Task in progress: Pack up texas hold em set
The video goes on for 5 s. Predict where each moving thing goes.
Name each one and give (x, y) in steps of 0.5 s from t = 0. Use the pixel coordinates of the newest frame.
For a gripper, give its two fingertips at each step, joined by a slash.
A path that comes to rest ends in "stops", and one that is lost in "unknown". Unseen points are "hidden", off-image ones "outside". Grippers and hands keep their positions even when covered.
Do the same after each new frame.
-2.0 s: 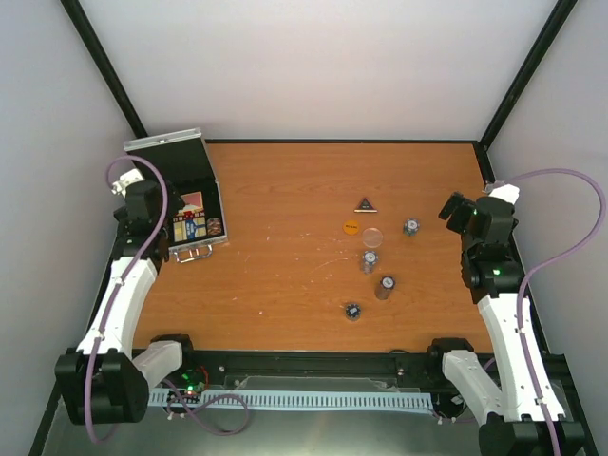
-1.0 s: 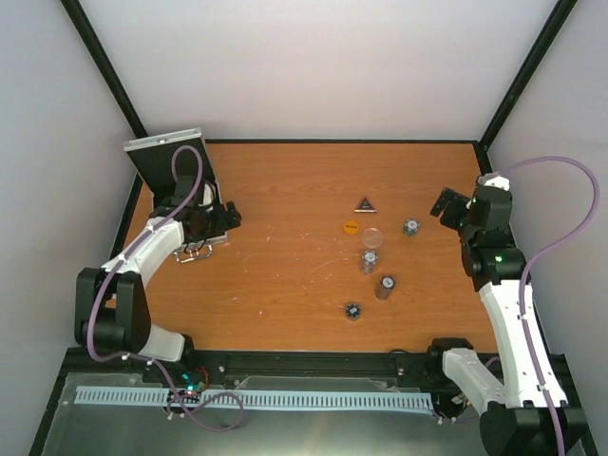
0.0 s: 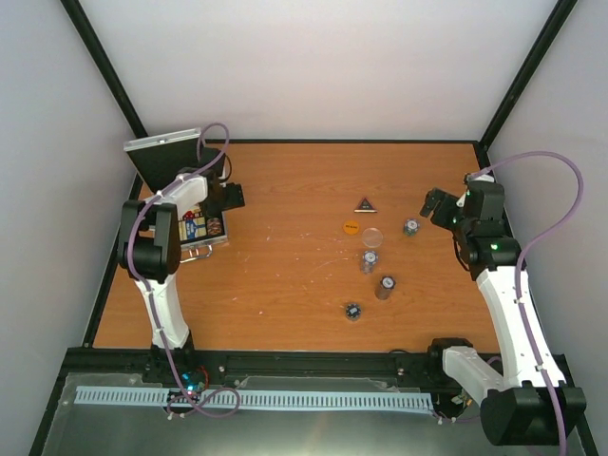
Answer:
aluminium poker case: (180, 194) (181, 194) (228, 198) (271, 199) (272, 199) (272, 199) (272, 199) (281, 202) stops
robot's left gripper: (215, 209)/(240, 203) (221, 215)/(242, 209) (266, 222)/(287, 219) (305, 213)/(329, 212) (246, 222)/(274, 217) (230, 238)/(246, 233) (239, 249)/(253, 245) (261, 256)/(275, 254) (229, 249)/(257, 244) (196, 225)/(225, 211) (184, 220)/(215, 206)
robot's right gripper: (429, 194)/(465, 209) (429, 198)/(465, 212) (425, 199)/(461, 213) (425, 202)/(461, 215) (412, 207)/(447, 217) (400, 208)/(429, 216) (398, 212)/(426, 218) (397, 214)/(425, 220) (379, 218)/(411, 220) (347, 224)/(373, 221) (343, 232)/(365, 229)

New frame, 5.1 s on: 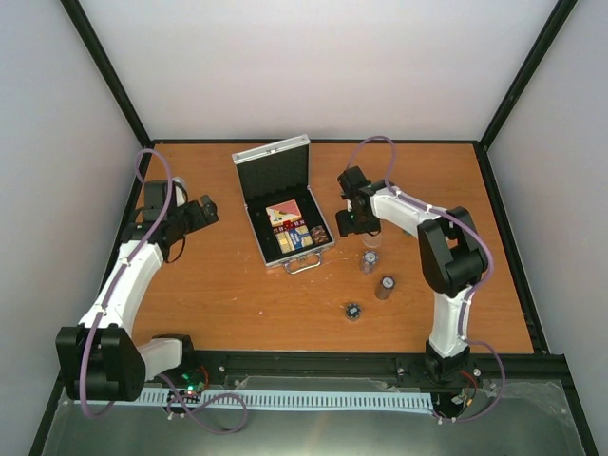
orange round blind button: (351, 227) (351, 227) (351, 227) (351, 227) (352, 226) (346, 224) (306, 233) (295, 237) stops
robot's right gripper: (343, 232)/(363, 228) (343, 230)/(362, 226) (344, 229)/(362, 226) (345, 229)/(361, 226) (345, 230)/(361, 226) (341, 227)/(357, 222) (294, 230)/(309, 223) (289, 239)/(310, 228) (344, 217)/(371, 213) (358, 240)/(386, 237) (360, 241)/(384, 239)

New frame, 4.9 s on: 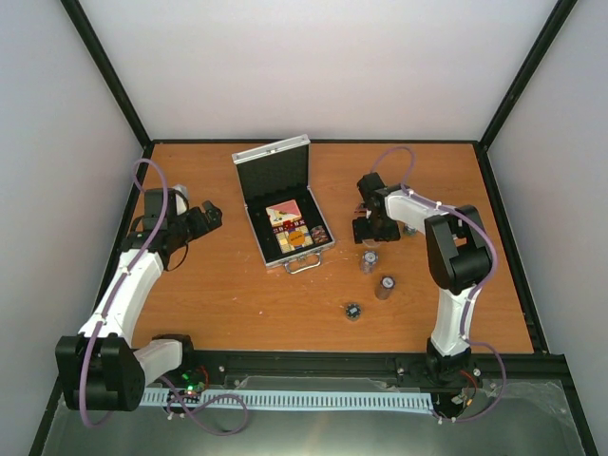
clear round dealer button: (372, 237) hidden hidden hidden hidden hidden (286, 209) stops
robot's right gripper: (360, 241)/(385, 239) (361, 238)/(381, 237) (304, 214)/(323, 208) (281, 222)/(299, 214) (276, 213)/(296, 204) (287, 219)/(312, 206) (355, 213)/(386, 209) (353, 211)/(384, 208) (352, 217)/(381, 213) (350, 215)/(376, 211) (351, 214)/(373, 212)

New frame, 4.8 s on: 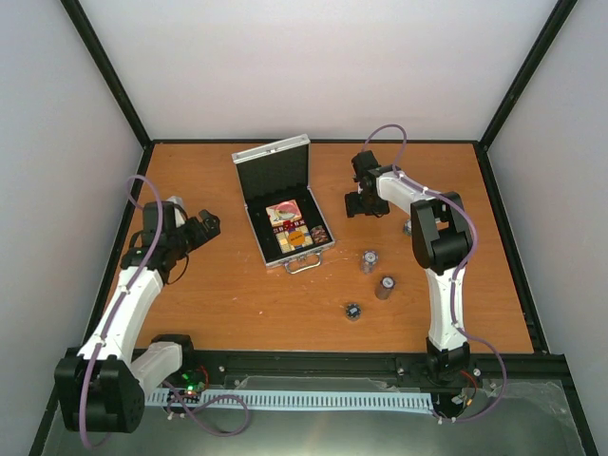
dark triangular all-in marker: hidden hidden hidden (365, 205) (362, 203) hidden hidden hidden (294, 235) stops
robot's right gripper: (351, 214)/(374, 212) (351, 218)/(373, 215) (348, 210)/(371, 206) (349, 208)/(370, 205) (350, 209)/(369, 206) (322, 207)/(341, 201) (282, 249)/(297, 237) (282, 246)/(298, 234) (278, 241)/(301, 224) (337, 233)/(367, 219) (358, 267)/(383, 258)

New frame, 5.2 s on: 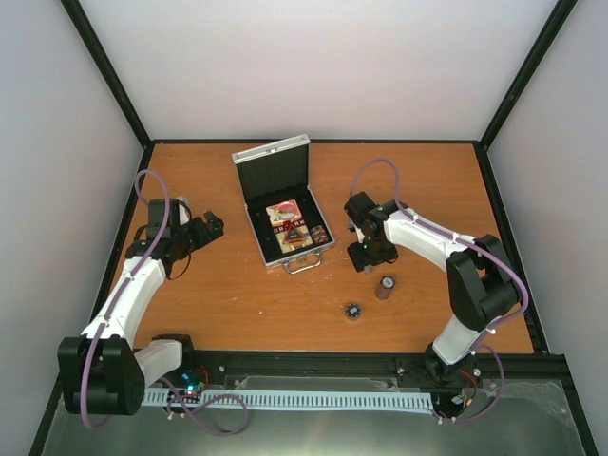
purple-white poker chip stack: (369, 261) (369, 261) (343, 231) (318, 204) (311, 207) (310, 215) stops
robot's left gripper: (194, 239)/(221, 222) (194, 236)/(221, 220) (195, 236)/(222, 219) (191, 228)/(219, 212) (190, 232)/(218, 215) (187, 236)/(215, 219) (189, 239)/(217, 221) (191, 236)/(219, 220) (203, 232)/(227, 221) (233, 240)/(250, 234) (247, 247)/(261, 242)
robot's right gripper: (358, 267)/(380, 259) (362, 264)/(375, 259) (344, 225)/(358, 221) (313, 204)/(326, 199) (310, 211)/(323, 206) (304, 209)/(317, 204) (304, 207)/(327, 199) (314, 189)/(339, 190) (303, 198)/(327, 202) (305, 204)/(329, 209) (303, 203)/(326, 208)

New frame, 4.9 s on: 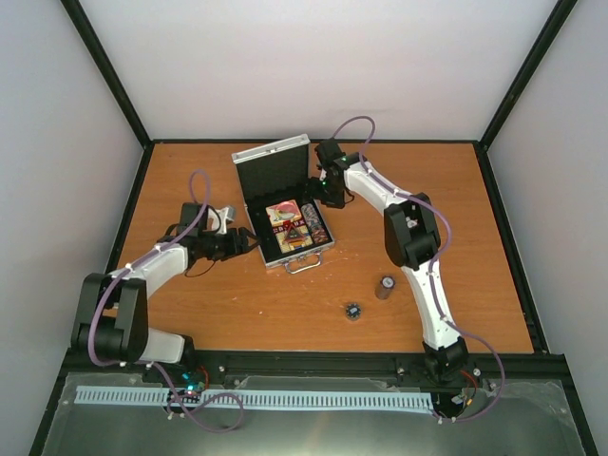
brown poker chip stack: (385, 287) (385, 287) (385, 287) (385, 287) (385, 287) (385, 287) (385, 287) (384, 283) (359, 248) (309, 224) (271, 228)
robot's left gripper: (246, 246)/(260, 241) (254, 253)/(266, 248) (257, 256)/(266, 252) (229, 229)/(255, 222) (213, 225)/(242, 216) (211, 225)/(240, 215) (213, 228)/(241, 217) (211, 235)/(239, 223) (210, 229)/(237, 214) (215, 214)/(238, 192) (214, 216)/(235, 193)
robot's right gripper: (303, 201)/(326, 206) (305, 207)/(327, 212) (310, 214)/(333, 219) (341, 195)/(372, 199) (405, 223)/(435, 232) (387, 249)/(417, 255) (373, 281)/(399, 281) (379, 290)/(395, 289) (367, 248)/(381, 247) (299, 228)/(312, 222) (269, 229)/(280, 221)

